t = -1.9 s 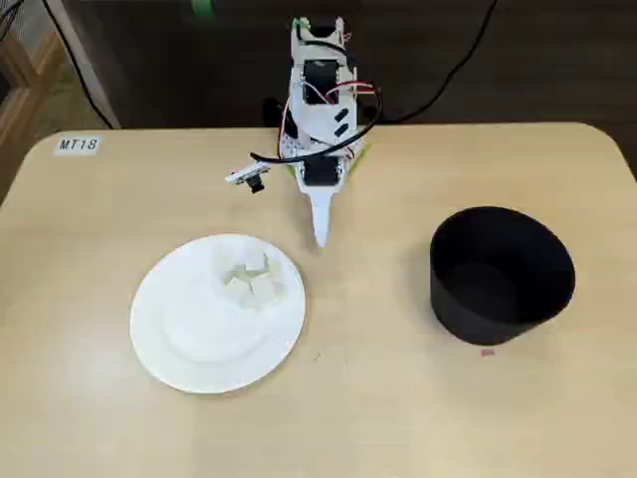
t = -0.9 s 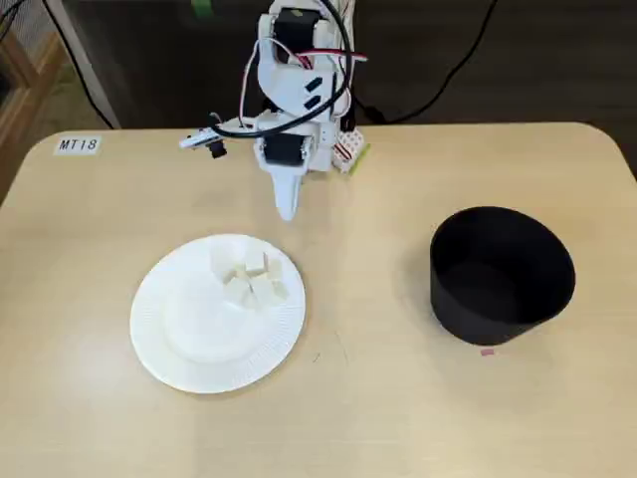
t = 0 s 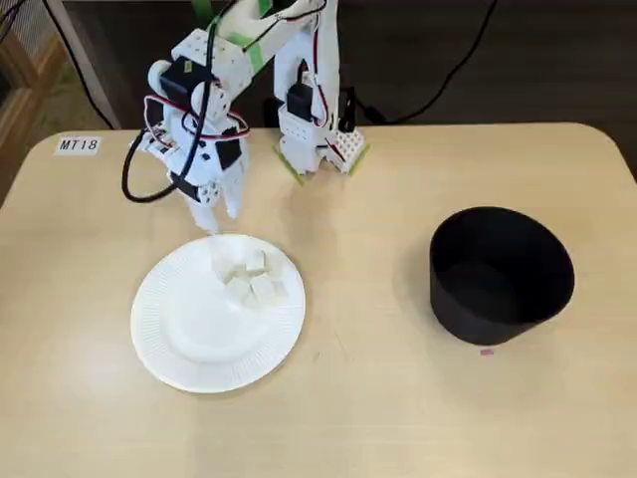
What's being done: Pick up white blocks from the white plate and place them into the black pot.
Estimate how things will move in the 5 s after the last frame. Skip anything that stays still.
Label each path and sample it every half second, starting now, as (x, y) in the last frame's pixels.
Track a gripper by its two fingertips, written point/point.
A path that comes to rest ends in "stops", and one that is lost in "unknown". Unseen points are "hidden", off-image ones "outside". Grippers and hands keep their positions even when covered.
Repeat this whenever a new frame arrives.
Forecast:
white block: (223, 262) (223, 262) (218, 262) (211, 262) (332, 244) (486, 221) (509, 246) (465, 271) (455, 275) stops
white robot gripper: (215, 233)/(235, 216) (202, 266)/(236, 242) (197, 277)/(232, 258) (198, 274)/(224, 265) (334, 253)/(339, 246) (504, 227)/(484, 220) (528, 254)/(503, 249) (455, 264)/(447, 258) (361, 282)/(365, 267) (265, 305)/(278, 279) (222, 317)/(244, 285)

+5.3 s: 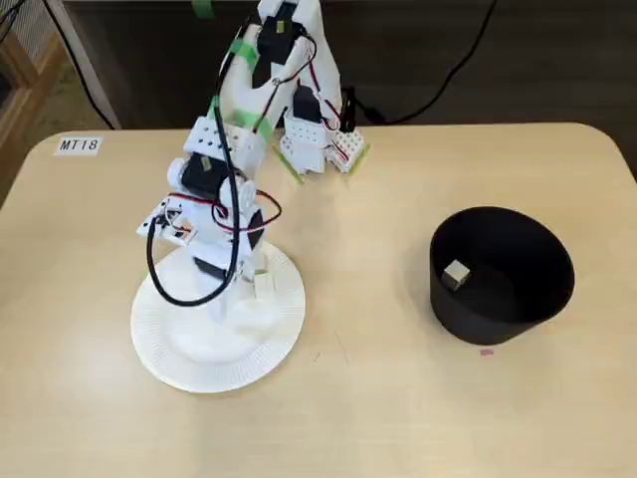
white block: (237, 291) (237, 291) (222, 300) (320, 297) (418, 292) (462, 292) (506, 293) stops
white block: (264, 287) (266, 289) (264, 293) (264, 293) (264, 293) (264, 293) (264, 293) (264, 293) (264, 293) (264, 293) (253, 300)
white robot gripper: (218, 320)/(244, 286) (220, 315)/(244, 288) (214, 316)/(232, 296) (323, 312)/(327, 292) (401, 295)/(396, 277) (402, 277)/(398, 265) (402, 259)/(400, 253) (350, 279)/(348, 263) (298, 299)/(297, 273) (269, 311)/(267, 281) (259, 322)/(257, 293)

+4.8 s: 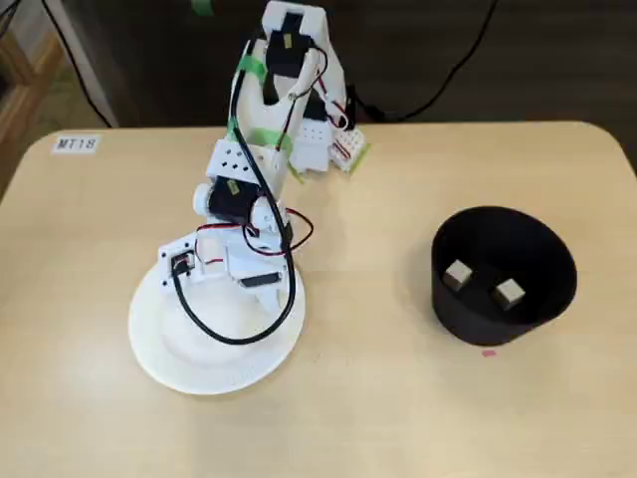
white block: (265, 293) (236, 310) (373, 240) (476, 208) (482, 239) (488, 271) (490, 277) stops
white robot gripper: (272, 311)/(268, 284) (240, 338)/(241, 307) (386, 252)/(372, 241) (487, 202)/(465, 204) (478, 226)/(464, 224) (470, 250)/(463, 245) (386, 245)/(382, 237) (285, 232)/(282, 223) (261, 259)/(267, 238) (238, 286)/(253, 254) (232, 289)/(249, 259)

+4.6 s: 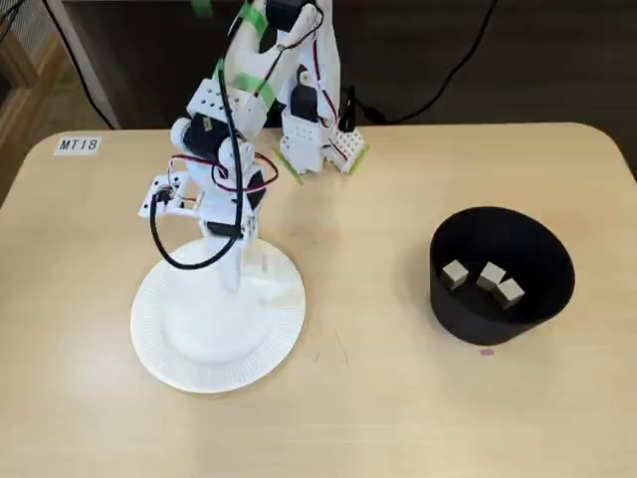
white block: (255, 263) (247, 265) (240, 268) (344, 259) (449, 251) (470, 265) (470, 285) (471, 301) stops
white robot gripper: (233, 292)/(250, 257) (231, 288)/(248, 260) (230, 285)/(247, 263) (335, 277)/(345, 253) (441, 268)/(442, 243) (423, 230)/(422, 210) (374, 183)/(373, 172) (337, 155)/(335, 150) (338, 203)/(336, 197) (329, 238)/(329, 233) (325, 245)/(325, 240)

